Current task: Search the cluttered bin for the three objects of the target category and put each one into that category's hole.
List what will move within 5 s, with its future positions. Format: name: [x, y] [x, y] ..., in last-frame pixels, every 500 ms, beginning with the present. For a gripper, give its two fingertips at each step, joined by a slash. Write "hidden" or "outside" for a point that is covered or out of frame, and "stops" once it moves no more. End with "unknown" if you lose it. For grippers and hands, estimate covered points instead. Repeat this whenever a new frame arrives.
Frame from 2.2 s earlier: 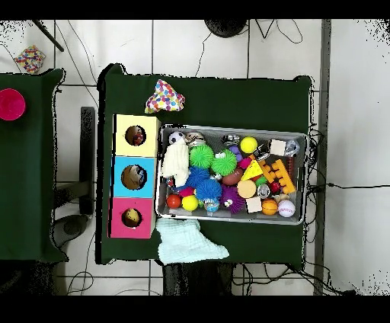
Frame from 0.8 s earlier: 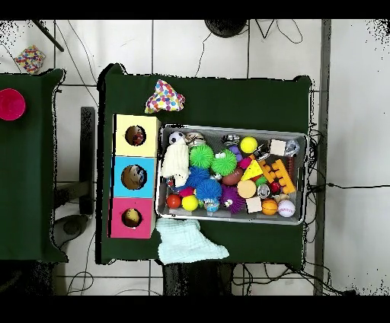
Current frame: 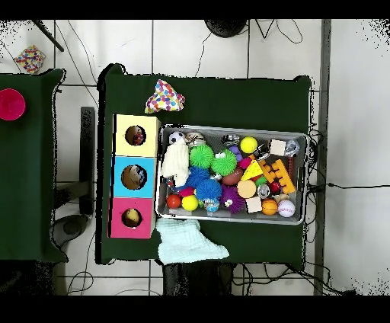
gripper: [273, 313]/[283, 315] [266, 311]/[275, 313] [266, 301]/[276, 302] [259, 284]/[269, 284] [246, 275]/[256, 274] [238, 264]/[249, 264] [233, 250]/[244, 250] [223, 239]/[234, 238] [216, 234]/[227, 234] [214, 222]/[225, 221] [208, 222]/[219, 221]

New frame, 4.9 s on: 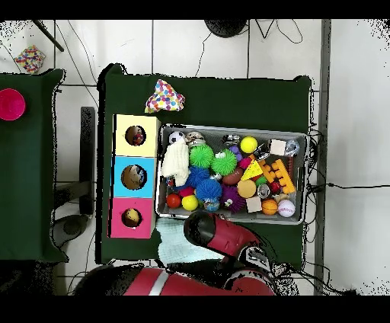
gripper: [208, 222]/[219, 220] [208, 224]/[219, 222] [211, 223]/[222, 222] [214, 220]/[226, 218] [218, 204]/[231, 203] [226, 172]/[238, 171] [212, 168]/[223, 166] [206, 174]/[216, 172] [206, 171]/[217, 169] [209, 169]/[220, 167] [212, 169]/[222, 167]

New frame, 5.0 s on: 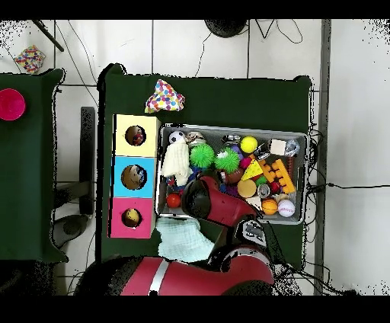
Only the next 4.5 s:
gripper: [212, 169]/[222, 167] [212, 172]/[222, 170] [215, 171]/[225, 169] [220, 167]/[230, 165] [239, 175]/[249, 175] [245, 170]/[256, 171] [244, 165]/[255, 167] [242, 169]/[254, 171] [236, 176]/[248, 178] [235, 176]/[247, 178]

